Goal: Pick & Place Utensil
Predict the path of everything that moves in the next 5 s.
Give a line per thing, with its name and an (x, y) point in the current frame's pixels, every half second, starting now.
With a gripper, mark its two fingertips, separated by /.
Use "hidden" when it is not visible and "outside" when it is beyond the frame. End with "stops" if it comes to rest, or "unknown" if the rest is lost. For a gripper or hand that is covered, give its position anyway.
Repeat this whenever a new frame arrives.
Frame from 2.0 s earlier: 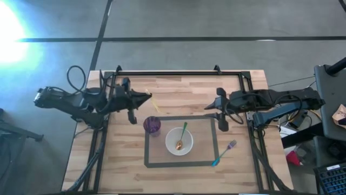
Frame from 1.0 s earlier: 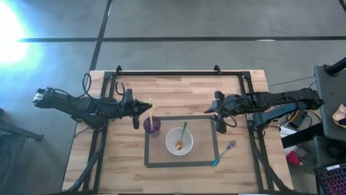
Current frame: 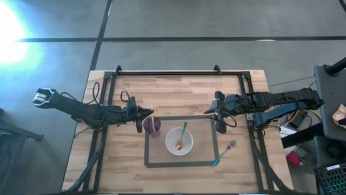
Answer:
robot's left gripper: (154, 111)/(154, 111) (153, 112)/(153, 112) (153, 112)/(153, 112) (152, 109)/(154, 114) (151, 107)/(153, 114) (147, 104)/(150, 110) (142, 98)/(144, 105) (146, 102)/(148, 109) (152, 107)/(153, 114) (152, 111)/(153, 118) (152, 112)/(153, 119)
robot's right gripper: (204, 117)/(204, 114) (204, 117)/(204, 114) (207, 118)/(207, 115) (213, 122)/(213, 120) (215, 130)/(216, 127) (215, 130)/(215, 127) (217, 133)/(217, 130) (221, 141)/(220, 136) (223, 150)/(221, 144) (222, 154)/(220, 149) (224, 157)/(222, 152)

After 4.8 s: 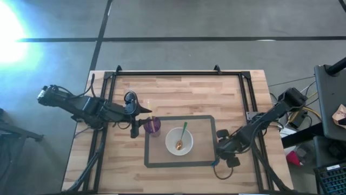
iridescent fork: (224, 153) (224, 153) (224, 153) (222, 152) (219, 149) (214, 142) (211, 131) (209, 122) (207, 118) (206, 117) (203, 117)
robot's left gripper: (152, 112)/(153, 119) (152, 112)/(153, 119) (152, 112)/(153, 119) (153, 113)/(154, 120) (153, 112)/(154, 119) (155, 112)/(157, 120) (162, 116)/(164, 123) (173, 118)/(174, 126) (179, 120)/(180, 128) (182, 120)/(184, 128) (182, 119)/(184, 127)
robot's right gripper: (222, 155)/(221, 150) (224, 157)/(222, 151) (224, 155)/(222, 151) (223, 152)/(223, 152) (223, 151)/(223, 151) (213, 143)/(213, 143) (209, 132)/(209, 132) (208, 118)/(208, 118) (206, 115)/(206, 115) (205, 115)/(205, 115) (202, 117)/(202, 117)

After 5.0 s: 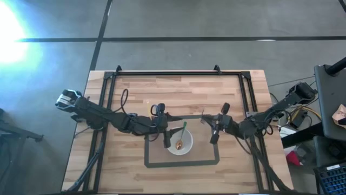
iridescent fork: (203, 117) (195, 118) (188, 120) (182, 121) (182, 121) (182, 121) (182, 121) (180, 124) (181, 129) stops
robot's left gripper: (182, 119)/(184, 127) (182, 119)/(184, 127) (183, 117)/(185, 125) (184, 116)/(185, 122) (184, 119)/(185, 119) (184, 119)/(184, 119) (182, 119)/(182, 119) (181, 123)/(181, 123) (182, 128)/(182, 128) stops
robot's right gripper: (202, 117)/(202, 117) (190, 120)/(190, 120) (185, 121)/(185, 121) (182, 121)/(182, 121) (182, 121)/(182, 121) (182, 123)/(184, 119) (186, 124)/(189, 117) (194, 130)/(194, 123) (190, 132)/(189, 124) (180, 133)/(179, 125) (176, 132)/(175, 127)

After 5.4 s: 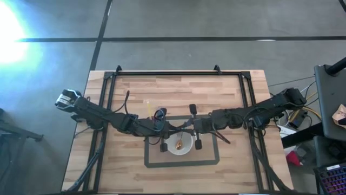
iridescent fork: (180, 131) (180, 131) (187, 125) (194, 119) (192, 116) (186, 119) (179, 124) (175, 128) (175, 131) stops
robot's left gripper: (181, 130)/(181, 130) (180, 129)/(181, 131) (180, 125)/(181, 134) (175, 123)/(175, 132) (173, 124)/(174, 132) stops
robot's right gripper: (176, 129)/(176, 129) (177, 130)/(177, 130) (184, 124)/(184, 124) (192, 115)/(192, 115) (191, 108)/(191, 108) (185, 108)/(185, 108) (175, 114)/(175, 114) (172, 118)/(172, 118) (171, 120)/(171, 120) stops

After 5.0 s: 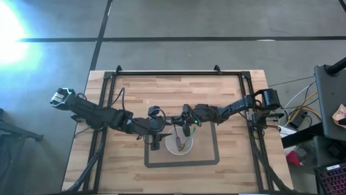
robot's left gripper: (172, 125)/(172, 134) (172, 125)/(172, 134) (172, 125)/(172, 134) (171, 125)/(172, 134) (170, 124)/(170, 133) (163, 120)/(164, 129) (153, 116)/(153, 123) (138, 113)/(138, 114) (132, 121)/(132, 121) (133, 120)/(133, 120) (137, 121)/(137, 121)
robot's right gripper: (171, 122)/(171, 122) (171, 121)/(172, 120) (172, 121)/(172, 120) (172, 122)/(172, 119) (174, 122)/(175, 117) (186, 119)/(186, 113) (199, 119)/(197, 113) (206, 109)/(205, 106) (213, 104)/(213, 104) (220, 101)/(220, 101) (214, 109)/(214, 109)

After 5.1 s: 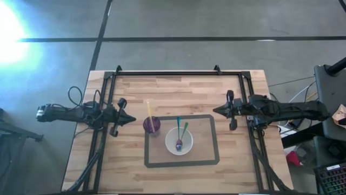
robot's right gripper: (213, 110)/(213, 110) (213, 113)/(213, 113) (215, 110)/(215, 110) (214, 111)/(214, 111) (216, 110)/(216, 110) (218, 106)/(218, 106) (220, 106)/(220, 106) (218, 109)/(218, 109) stops

